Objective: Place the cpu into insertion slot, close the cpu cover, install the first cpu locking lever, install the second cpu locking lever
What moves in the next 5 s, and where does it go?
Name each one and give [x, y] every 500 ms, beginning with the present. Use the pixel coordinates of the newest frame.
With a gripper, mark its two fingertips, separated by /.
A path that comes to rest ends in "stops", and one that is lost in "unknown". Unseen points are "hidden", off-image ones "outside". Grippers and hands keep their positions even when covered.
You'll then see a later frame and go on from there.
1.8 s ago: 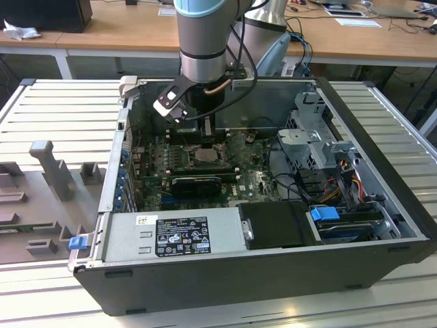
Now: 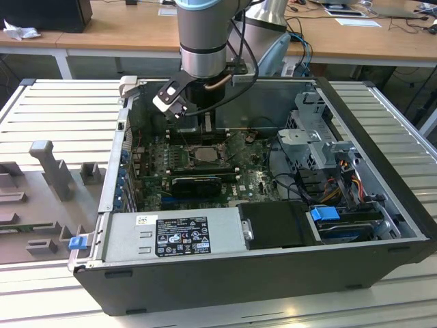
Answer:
gripper: [207, 145]/[207, 144] [207, 144]/[207, 144] [207, 142]/[207, 142] [207, 141]/[207, 140] [207, 139]/[207, 139] [207, 138]/[207, 137] [207, 137]/[207, 136] [208, 136]/[208, 135] [216, 136]/[216, 135] [230, 135]/[230, 135] [241, 135]/[241, 135]

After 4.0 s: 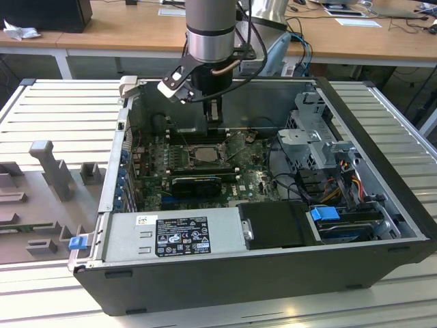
gripper: [216, 136]/[216, 135] [230, 135]/[230, 135] [241, 135]/[241, 135] [247, 136]/[247, 136] [252, 138]/[251, 138] [250, 140]/[250, 140] [248, 140]/[248, 140] [245, 140]/[245, 140] [243, 140]/[243, 140] stops

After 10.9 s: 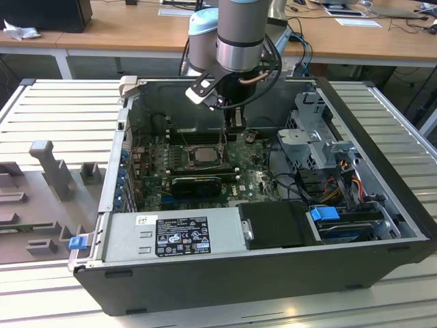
metal CPU socket cover: [221, 142] [210, 151] [206, 154] stops
gripper: [230, 140]/[230, 140] [229, 140]/[229, 140] [228, 140]/[228, 140] [228, 140]/[228, 140] [227, 141]/[227, 140] [220, 144]/[220, 144] [212, 145]/[212, 145] [205, 145]/[205, 145] stops

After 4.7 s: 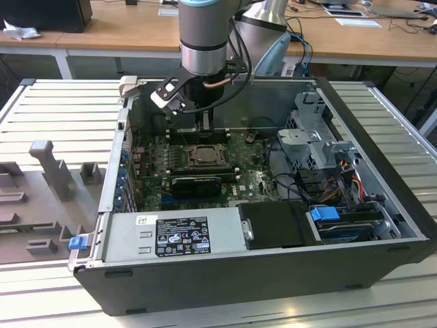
gripper: [204, 143]/[204, 143] [204, 141]/[204, 141] [204, 140]/[204, 140] [204, 138]/[204, 138] [204, 137]/[204, 136] [204, 135]/[204, 135] stops

